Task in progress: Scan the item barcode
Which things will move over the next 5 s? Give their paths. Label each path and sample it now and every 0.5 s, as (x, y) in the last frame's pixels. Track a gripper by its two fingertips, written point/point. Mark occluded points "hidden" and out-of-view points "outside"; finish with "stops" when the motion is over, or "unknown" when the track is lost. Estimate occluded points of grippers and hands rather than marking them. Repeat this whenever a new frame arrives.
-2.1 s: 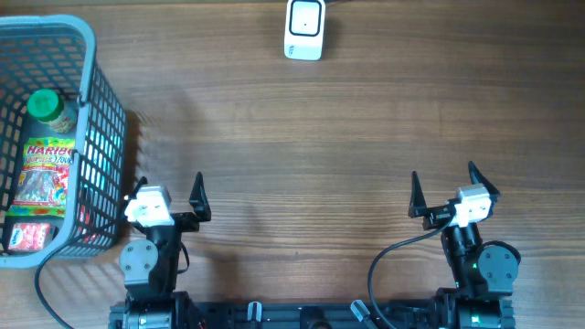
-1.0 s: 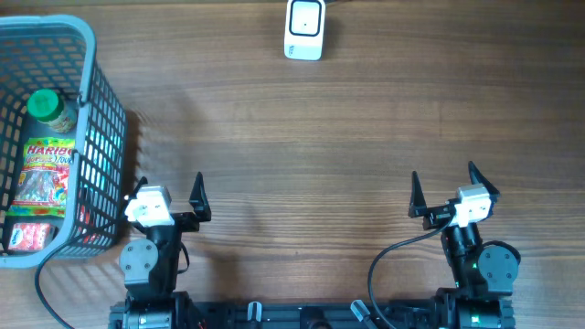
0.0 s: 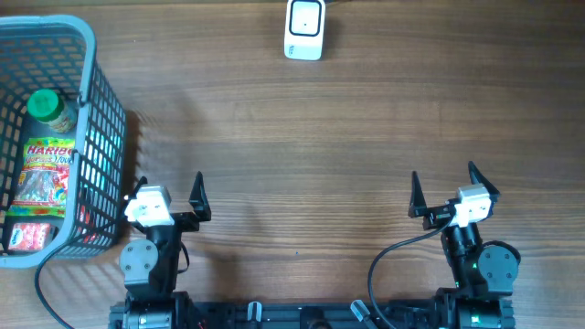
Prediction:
robot's left gripper: (150, 177)/(197, 174) (158, 174)/(205, 175) (146, 165)/(197, 165) (135, 124)/(187, 121) (130, 122)/(184, 119) (121, 101)/(179, 99) (3, 106)/(68, 77) outside/(4, 81) outside/(44, 93) (19, 115)/(62, 96) (28, 108)/(68, 90)

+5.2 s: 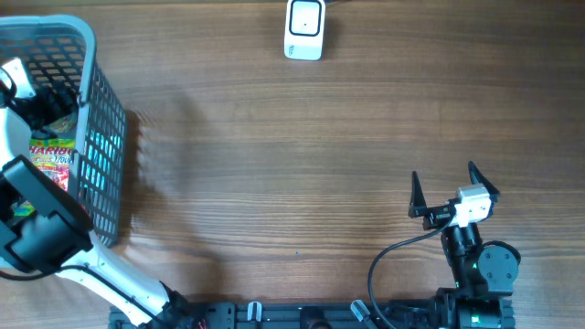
green-lidded jar: (55, 113) (33, 87) (11, 61) (129, 68) (301, 97) (307, 114) (316, 129) (341, 147) (345, 149) stops
robot's left gripper: (36, 113)/(75, 95) (44, 115)/(68, 106) outside/(23, 72) (145, 26)/(181, 34) (295, 97)/(318, 107) (297, 108)/(320, 117) (307, 117)/(328, 124) (327, 138)/(363, 157) (290, 83)/(342, 107) (25, 132)/(76, 87) (1, 207)/(29, 152)

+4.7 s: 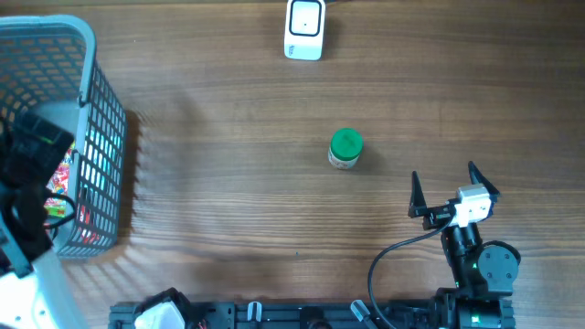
red stick sachet: (85, 218) (85, 218) (85, 218) (85, 218) (88, 215) (86, 144) (80, 35) (241, 132) (284, 163) stops
robot's left gripper: (5, 182)/(43, 127) (20, 213)/(46, 163) (56, 222)/(86, 185) (60, 217)/(87, 183) (80, 207)/(80, 206) outside (81, 29)/(81, 29) (250, 138)/(250, 137) (285, 158)/(301, 147) (146, 43)/(195, 13) outside

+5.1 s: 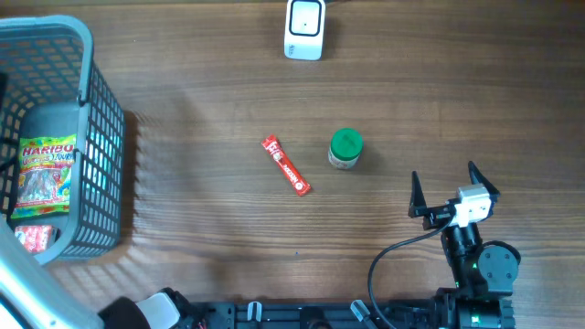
teal wipes packet: (97, 166) (97, 166) (97, 166) (97, 166) (82, 155) (11, 93) (116, 110) (226, 154) (254, 176) stops
robot's left gripper: outside (34, 168)/(42, 118) (92, 195)/(102, 153) (91, 198)/(101, 164) (101, 175)/(101, 175) outside (131, 115)/(131, 115) (231, 175)/(231, 175) (243, 193)/(263, 154) (126, 99)/(155, 48) outside

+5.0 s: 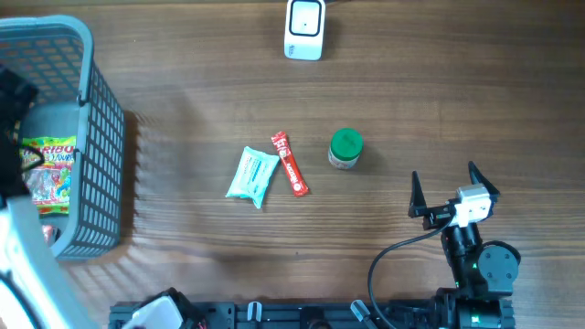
Haribo candy bag: (45, 176) (45, 176) (45, 176) (45, 171) (47, 147) (113, 130) (196, 115) (245, 112) (272, 117) (293, 121) (292, 121)
robot's left gripper: outside outside/(33, 116) (10, 176)/(63, 163) (25, 180)/(73, 172) (59, 166)/(60, 166) (6, 77)/(6, 77) (221, 83)/(222, 83) (251, 107)/(251, 107) (298, 124)/(299, 124) (270, 129)/(306, 105) (140, 114)/(183, 72)

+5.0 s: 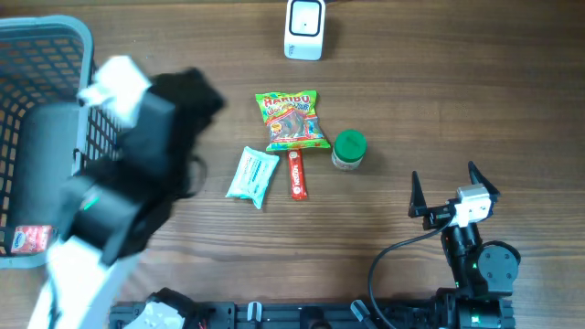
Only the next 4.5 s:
small red and white pack: (33, 239) (33, 239) (33, 239) hidden hidden hidden hidden (157, 71) hidden hidden
robot's left gripper: (140, 114)/(183, 72) outside (18, 220)/(27, 171) (26, 255)/(30, 208) (46, 249)/(49, 227) (40, 238)/(42, 226) (1, 102)/(4, 84) (257, 135)/(272, 130) (327, 182)/(342, 180) (316, 194)/(338, 191)

